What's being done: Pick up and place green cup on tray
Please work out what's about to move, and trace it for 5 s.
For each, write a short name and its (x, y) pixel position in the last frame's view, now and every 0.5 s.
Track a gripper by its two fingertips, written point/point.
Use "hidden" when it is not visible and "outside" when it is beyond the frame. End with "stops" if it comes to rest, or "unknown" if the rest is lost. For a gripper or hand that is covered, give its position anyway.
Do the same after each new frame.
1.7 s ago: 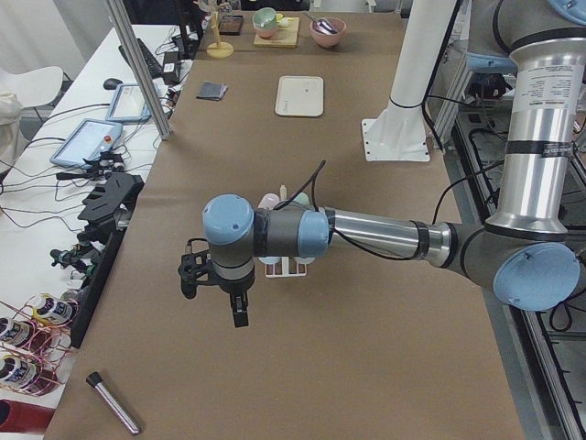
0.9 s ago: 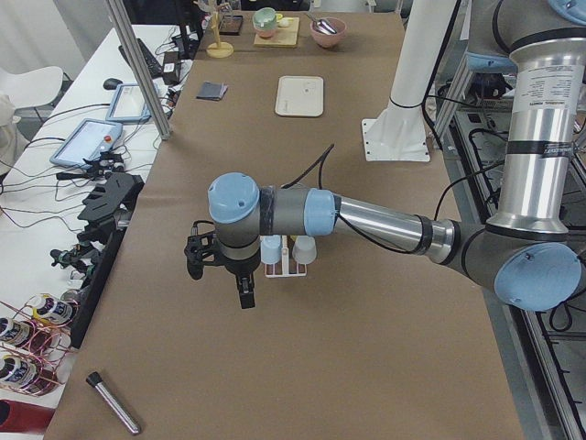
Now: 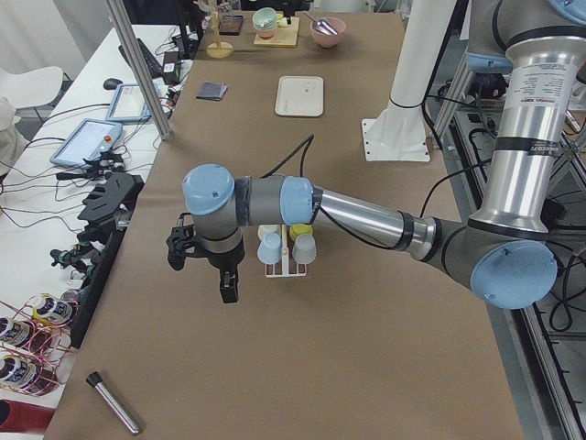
robot's left gripper: (233, 298)/(234, 263) (225, 279)/(228, 246) (232, 254)/(231, 223) (252, 231)/(253, 204) (265, 229)/(265, 203) (284, 207)/(280, 183) (307, 184)/(300, 163) (331, 174)/(323, 155) (354, 179)/(348, 163) (367, 172)/(366, 163) (365, 166)/(365, 162)
robot's right gripper: (291, 26)/(295, 19) (288, 43)/(291, 35) (289, 56)/(292, 48) (290, 69)/(291, 60) (293, 76)/(294, 67) (296, 80)/(297, 73) (300, 81)/(300, 74) stops

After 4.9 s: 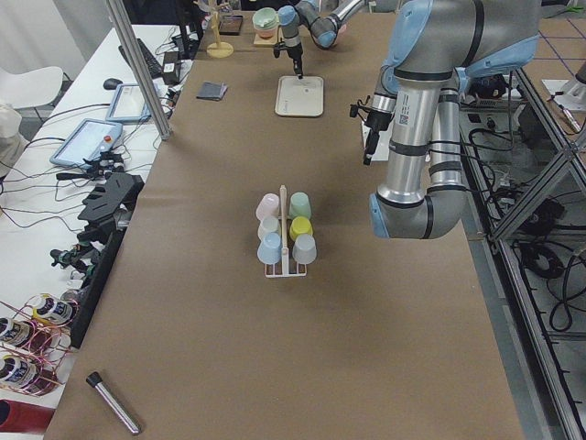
cream tray: (299, 96) (299, 96) (298, 95) (297, 94) (296, 93) (293, 83) (290, 90) (288, 101) (290, 114) (296, 126) (298, 135)
robot's left gripper: (365, 165)/(365, 161) (361, 169)/(362, 165) (356, 179)/(358, 174) (353, 188)/(357, 184) (349, 191)/(358, 190) (339, 191)/(352, 194) (331, 191)/(348, 200) (323, 190)/(342, 203) (319, 186)/(338, 202) stops
robot's right gripper: (301, 80)/(302, 77) (302, 79)/(302, 79) (301, 79)/(301, 78) (300, 74)/(300, 74) (299, 70)/(299, 70) (297, 63)/(297, 63) (294, 64)/(294, 64) (290, 76)/(290, 76) (292, 91)/(292, 90) (297, 102)/(297, 102) (297, 112)/(297, 111)

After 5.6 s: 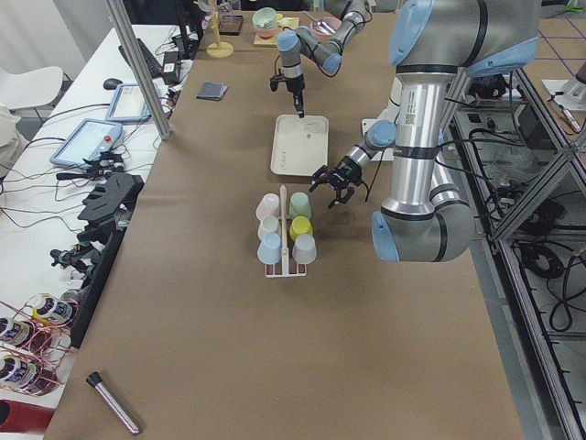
robot's left gripper: (310, 193)/(327, 208) (306, 197)/(322, 212) (302, 197)/(318, 213) (299, 197)/(315, 213) (297, 200)/(312, 217) (295, 204)/(310, 221) (294, 204)/(308, 220) (292, 202)/(306, 219) (290, 202)/(304, 219) stops
robot's right gripper: (300, 118)/(300, 118) (301, 119)/(301, 118) (288, 109)/(291, 101) (275, 76)/(277, 69) (266, 52)/(265, 45) (263, 30)/(260, 23) (276, 20)/(273, 12) (285, 10)/(284, 2) (291, 9)/(291, 1) stops

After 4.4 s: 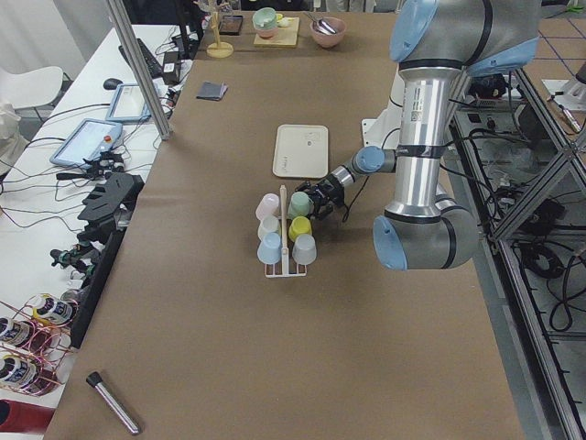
green cup: (299, 205) (298, 204) (297, 202) (297, 196) (297, 191) (298, 186) (299, 181) (300, 172) (300, 161) (303, 155) (307, 151)
robot's left gripper: (290, 206)/(303, 221) (290, 206)/(301, 219) (290, 203)/(300, 215) (289, 197)/(299, 210) (289, 193)/(300, 206) (290, 188)/(301, 201) (291, 181)/(302, 195) (291, 172)/(302, 187) (291, 156)/(301, 171) (293, 145)/(302, 157) (298, 141)/(308, 147)

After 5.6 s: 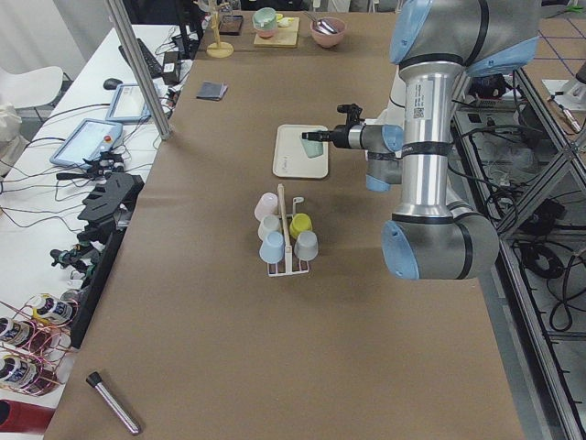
green cup: (312, 146) (314, 141) (314, 138) (309, 139) (304, 139) stops
robot's left gripper: (302, 135)/(313, 135) (305, 132)/(315, 128) (302, 132)/(312, 127) (295, 132)/(305, 127) (293, 134)/(302, 129) (292, 137)/(302, 132) (291, 135)/(301, 129) (290, 135)/(301, 129) (290, 135)/(301, 129) (292, 135)/(303, 127) (294, 139)/(305, 129)

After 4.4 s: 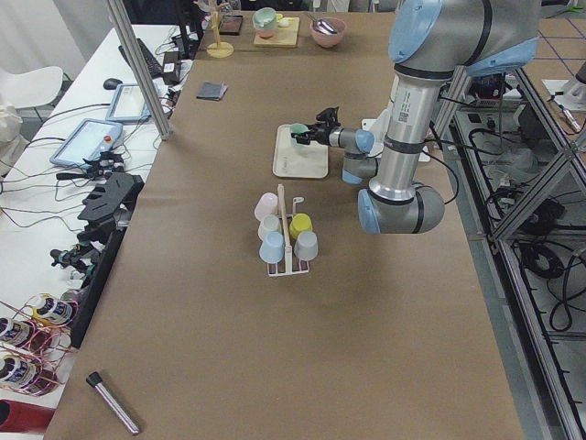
robot's left gripper: (292, 135)/(303, 127) (294, 139)/(305, 129) (294, 138)/(306, 127) (289, 129)/(302, 117) (280, 122)/(294, 110) (256, 125)/(272, 113) (226, 134)/(242, 120) (199, 160)/(213, 142) (180, 196)/(192, 173) (169, 240)/(182, 212) (189, 272)/(201, 242)

